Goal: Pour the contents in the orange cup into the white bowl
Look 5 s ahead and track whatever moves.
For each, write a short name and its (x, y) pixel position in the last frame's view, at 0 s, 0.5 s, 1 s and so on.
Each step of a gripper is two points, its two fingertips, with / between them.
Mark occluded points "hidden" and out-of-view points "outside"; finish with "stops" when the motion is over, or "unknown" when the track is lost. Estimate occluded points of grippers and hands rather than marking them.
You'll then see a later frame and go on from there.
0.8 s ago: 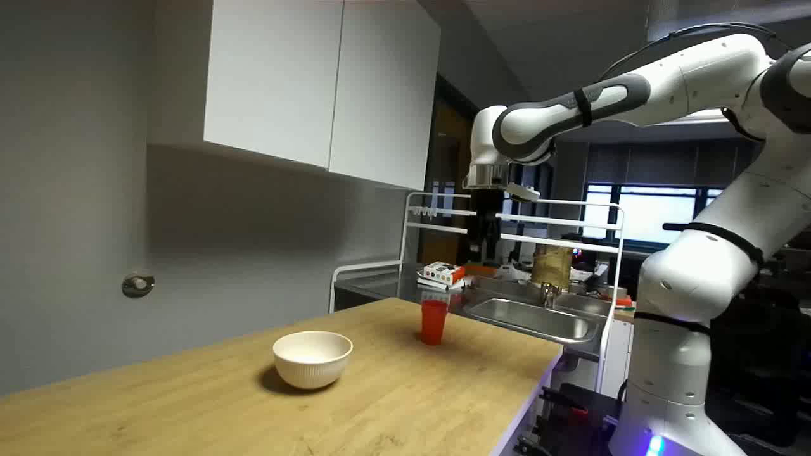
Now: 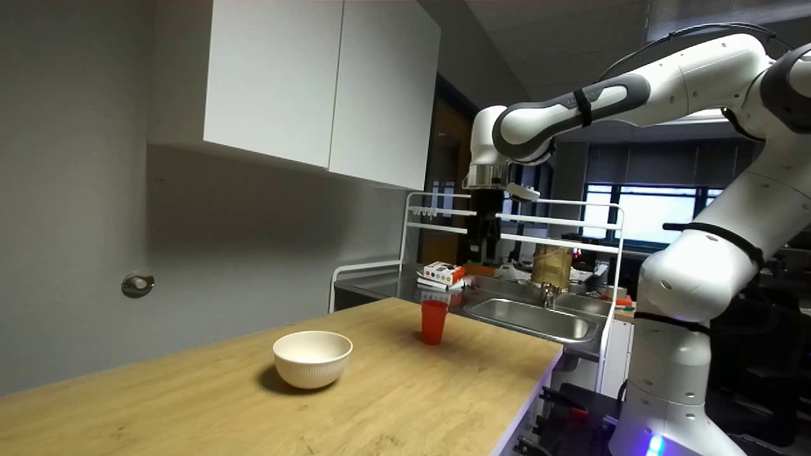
orange cup: (433, 322) (433, 322) (433, 322) (433, 322) (433, 322) (433, 322) (432, 320) (427, 317) (418, 307) (406, 303) (393, 303)
gripper: (489, 258)/(476, 261) (486, 260)/(471, 263) (473, 262)/(454, 264) (470, 274)/(449, 275) (461, 287)/(439, 288) (457, 300)/(435, 302) (451, 308)/(436, 309) (439, 305)/(437, 305) (432, 298)/(431, 298) (415, 278)/(414, 278) (398, 273)/(397, 273)

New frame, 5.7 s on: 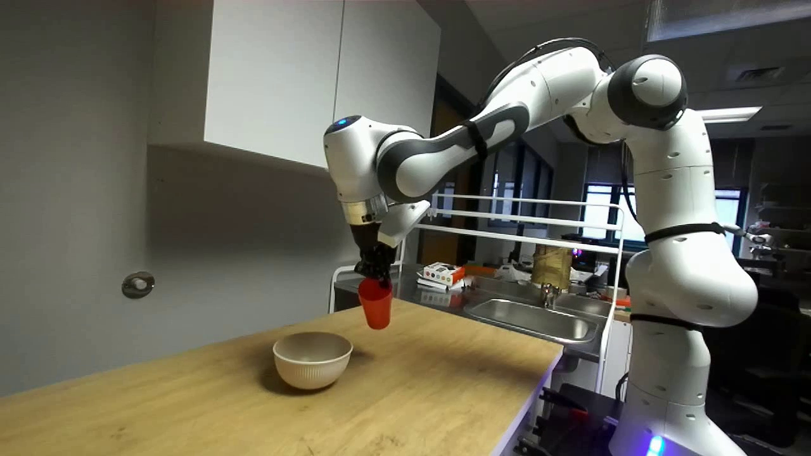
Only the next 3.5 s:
orange cup: (375, 304) (361, 301) (347, 302) (338, 300) hidden hidden hidden (328, 251)
gripper: (385, 282)/(384, 283) (370, 278)/(369, 280) (355, 283)/(355, 285) (342, 280)/(342, 282) (342, 268)/(341, 270) (339, 255)/(338, 257) (336, 249)/(336, 251) (335, 239)/(334, 241)

